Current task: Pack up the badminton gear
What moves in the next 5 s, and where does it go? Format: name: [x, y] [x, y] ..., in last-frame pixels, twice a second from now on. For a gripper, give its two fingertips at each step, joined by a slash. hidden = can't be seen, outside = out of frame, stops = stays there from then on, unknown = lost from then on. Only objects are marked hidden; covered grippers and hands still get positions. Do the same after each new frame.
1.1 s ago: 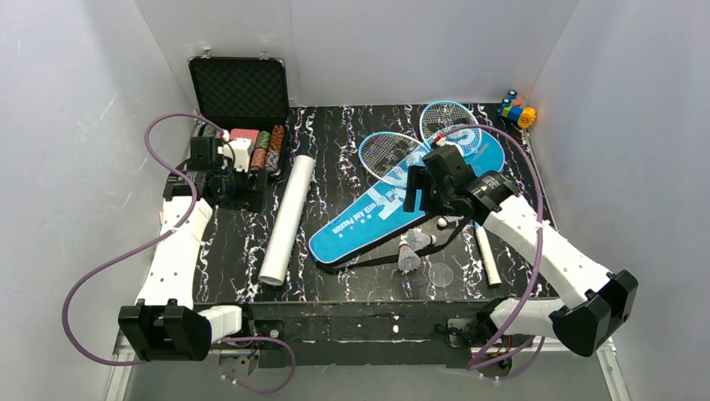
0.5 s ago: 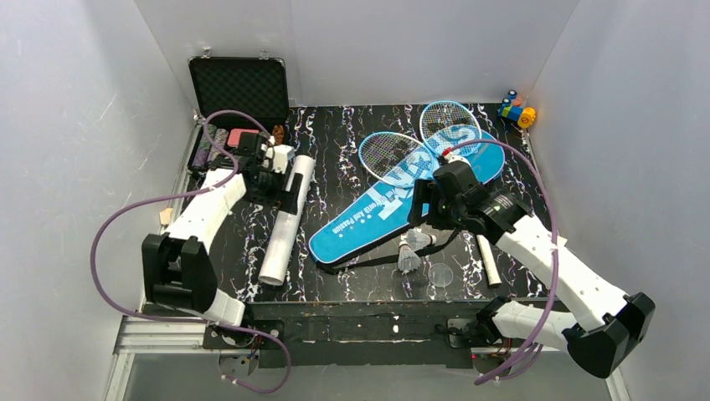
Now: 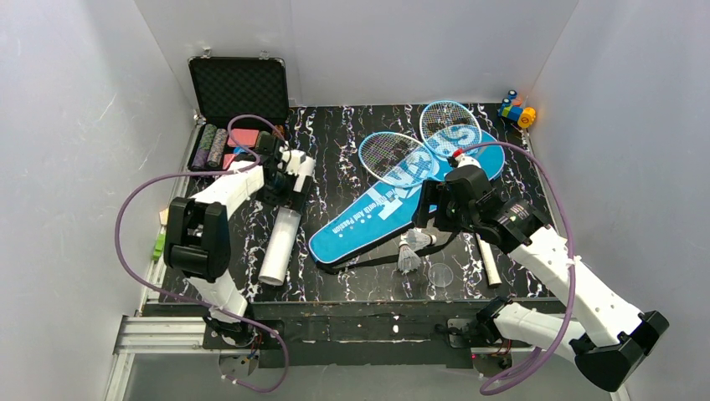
white shuttlecock tube: [287, 220] [289, 219] [286, 213] [276, 247] [276, 251] [275, 253] [274, 255] [272, 258] [271, 264] [271, 270] [273, 271]
white shuttlecock: [408, 258] [408, 258] [408, 258] [408, 258] [408, 258] [408, 258] [408, 257] [402, 254] [389, 244] [374, 240] [357, 254]
robot's left gripper: [277, 206]/[304, 213] [287, 213]/[303, 221] [287, 209]/[295, 221] [278, 241]/[283, 257] [279, 245]/[283, 262] [278, 246]/[282, 262] [276, 246]/[281, 262] [273, 250]/[278, 267] [273, 259]/[277, 276] [274, 267]/[276, 284] [276, 266]/[277, 284]
robot's right gripper: [414, 217]/[446, 221] [412, 219]/[443, 223] [412, 221]/[439, 224] [414, 247]/[435, 251] [404, 255]/[425, 267] [401, 249]/[416, 265] [409, 248]/[420, 259] [408, 246]/[408, 246] [384, 237]/[384, 237] [376, 235]/[376, 235] [352, 249]/[352, 249]

